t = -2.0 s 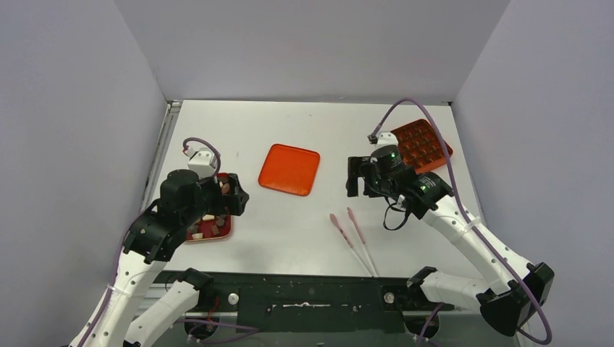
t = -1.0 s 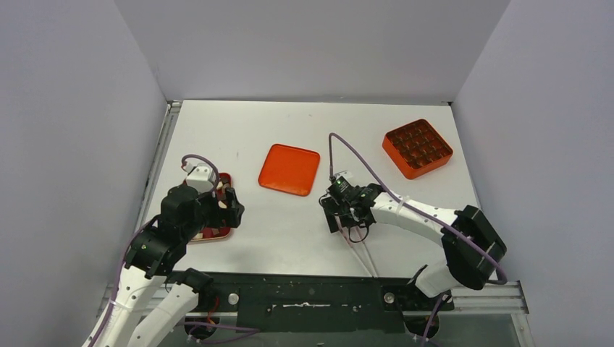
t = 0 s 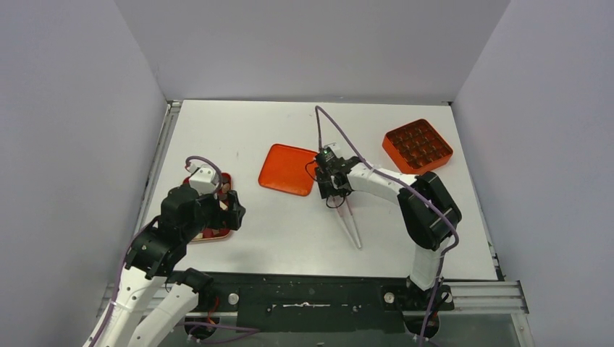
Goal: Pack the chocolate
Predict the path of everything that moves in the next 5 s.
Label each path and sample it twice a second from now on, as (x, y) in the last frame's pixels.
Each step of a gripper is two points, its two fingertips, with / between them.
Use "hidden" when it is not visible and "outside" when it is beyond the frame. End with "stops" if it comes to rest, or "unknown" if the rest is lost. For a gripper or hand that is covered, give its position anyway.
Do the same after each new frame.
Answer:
pink-tipped tongs: (343, 214) (343, 213) (343, 212) (343, 212) (345, 212) (338, 209) (315, 212) (307, 211) (304, 209) (281, 209) (251, 210)
robot's left gripper: (216, 203)/(244, 208) (222, 205)/(249, 210) (225, 207)/(251, 211) (223, 209)/(250, 212) (224, 210)/(249, 213) (231, 211)/(255, 208) (258, 187)/(277, 184) (263, 189)/(281, 184) (259, 202)/(277, 197) (212, 187)/(240, 184) (167, 204)/(200, 199)
robot's right gripper: (328, 195)/(342, 191) (329, 205)/(350, 198) (339, 219)/(357, 213) (341, 222)/(356, 217) (340, 221)/(349, 218) (339, 216)/(347, 213) (316, 223)/(323, 217) (307, 219)/(314, 212) (305, 217)/(313, 210) (295, 213)/(302, 207) (252, 214)/(259, 207)

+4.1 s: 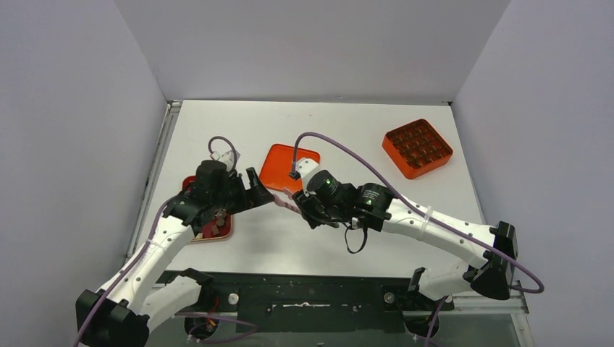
pink-tipped tongs: (303, 208) (274, 209) (244, 211) (234, 213) (231, 213) (231, 213) (230, 213) (231, 215) (232, 218) (244, 212) (252, 206)
robot's left gripper: (254, 202)/(273, 197) (197, 191)/(227, 188) (158, 207)/(191, 201) (138, 214)/(172, 205) (135, 217)/(169, 209) (133, 218)/(167, 210) (133, 218)/(167, 210) (133, 219)/(167, 210) (132, 220)/(166, 211) (158, 219)/(189, 211) (187, 198)/(214, 187)
robot's right gripper: (304, 216)/(312, 209) (287, 211)/(294, 204) (242, 218)/(249, 211) (235, 225)/(242, 218) (236, 229)/(242, 223) (235, 228)/(242, 221) (238, 232)/(244, 226) (238, 232)/(244, 226) (239, 235)/(246, 229) (248, 226)/(254, 220) (255, 217)/(261, 210)

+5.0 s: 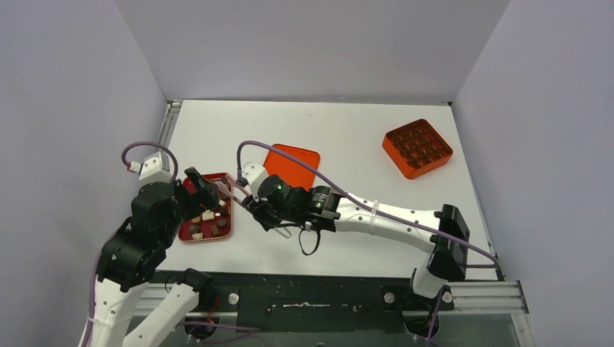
pink-tipped tongs: (252, 206) (249, 205) (246, 204) (240, 221) (230, 230) (221, 225) (231, 224) (249, 203) (307, 163) (370, 147) (410, 149)
robot's left gripper: (189, 196)/(215, 186) (200, 199)/(226, 189) (153, 203)/(184, 192) (123, 216)/(155, 204) (113, 221)/(146, 208) (112, 217)/(146, 205) (114, 217)/(149, 204) (155, 210)/(188, 203) (211, 203)/(239, 204) (231, 203)/(257, 206) (223, 201)/(249, 205)
robot's right gripper: (255, 217)/(261, 210) (257, 209)/(263, 202) (244, 208)/(250, 201) (231, 229)/(238, 222) (226, 241)/(233, 235) (228, 240)/(232, 237) (233, 239)/(237, 236) (249, 212)/(253, 209) (303, 166)/(308, 164) (366, 154)/(371, 154) (411, 156)/(416, 157)

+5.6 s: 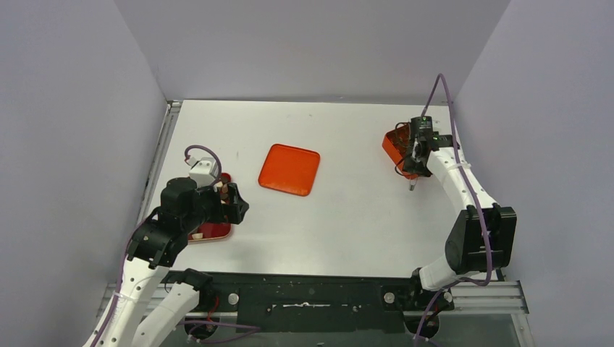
pink-tipped tongs: (415, 159) (414, 159) (406, 160) (341, 171) (277, 182) (242, 202) (232, 212) (228, 216) stops
robot's left gripper: (220, 200)/(247, 204) (221, 201)/(248, 205) (219, 201)/(246, 205) (196, 199)/(227, 199) (154, 193)/(190, 189) (123, 204)/(161, 198) (114, 211)/(153, 203) stops
robot's right gripper: (411, 173)/(417, 175) (411, 173)/(419, 174) (401, 168)/(409, 169) (343, 169)/(351, 168) (279, 189)/(286, 185) (240, 215)/(247, 209) (236, 232)/(243, 225) stops

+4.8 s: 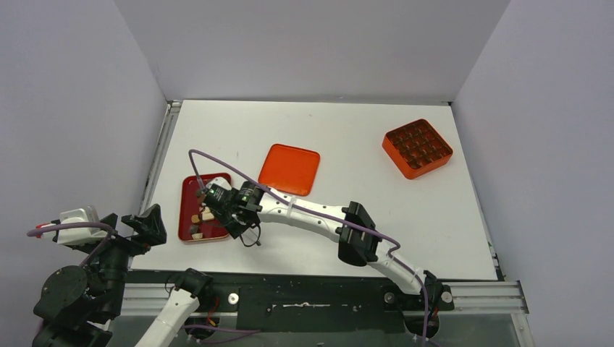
pink-tipped tongs: (228, 216) (228, 221) (228, 227) (229, 232) (231, 233) (232, 233) (233, 232) (238, 227) (255, 210) (264, 205) (270, 212)
robot's left gripper: (117, 212)/(156, 204) (117, 212)/(156, 204) (113, 213)/(152, 205) (113, 215)/(151, 206) (114, 215)/(152, 206) (113, 215)/(151, 207) (114, 215)/(152, 206) (116, 213)/(154, 206) (150, 211)/(182, 204) (204, 192)/(227, 184) (218, 201)/(241, 193)
robot's right gripper: (236, 233)/(243, 227) (235, 235)/(242, 229) (238, 241)/(244, 235) (238, 247)/(244, 241) (240, 247)/(245, 242) (243, 248)/(248, 242) (245, 248)/(248, 243) (244, 237)/(247, 234) (261, 218)/(266, 214) (269, 219)/(274, 214) (272, 218)/(277, 212)

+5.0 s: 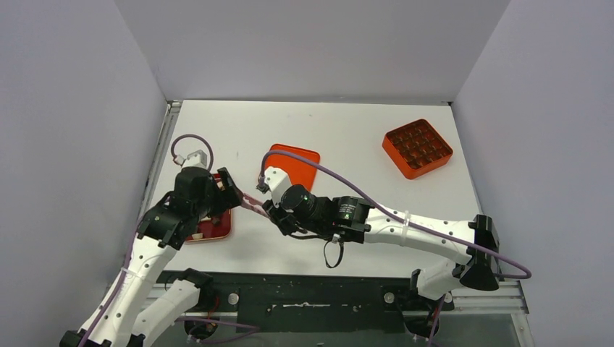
pink-tipped tongs: (271, 213) (266, 208) (249, 213) (235, 227) (233, 224) (233, 221) (250, 211) (294, 189) (339, 167) (377, 154) (405, 146)
robot's left gripper: (218, 201)/(241, 193) (210, 209)/(233, 200) (150, 199)/(177, 191) (139, 204)/(167, 196) (141, 206)/(170, 198) (144, 206)/(172, 199) (144, 209)/(174, 202) (167, 204)/(197, 199) (209, 205)/(238, 203) stops
robot's right gripper: (272, 218)/(277, 212) (269, 212)/(274, 206) (243, 221)/(248, 214) (229, 235)/(234, 228) (230, 236)/(235, 228) (230, 231)/(233, 226) (232, 232)/(235, 229) (264, 199)/(268, 196) (334, 173)/(339, 171) (394, 160)/(398, 160) (403, 160)/(408, 161)

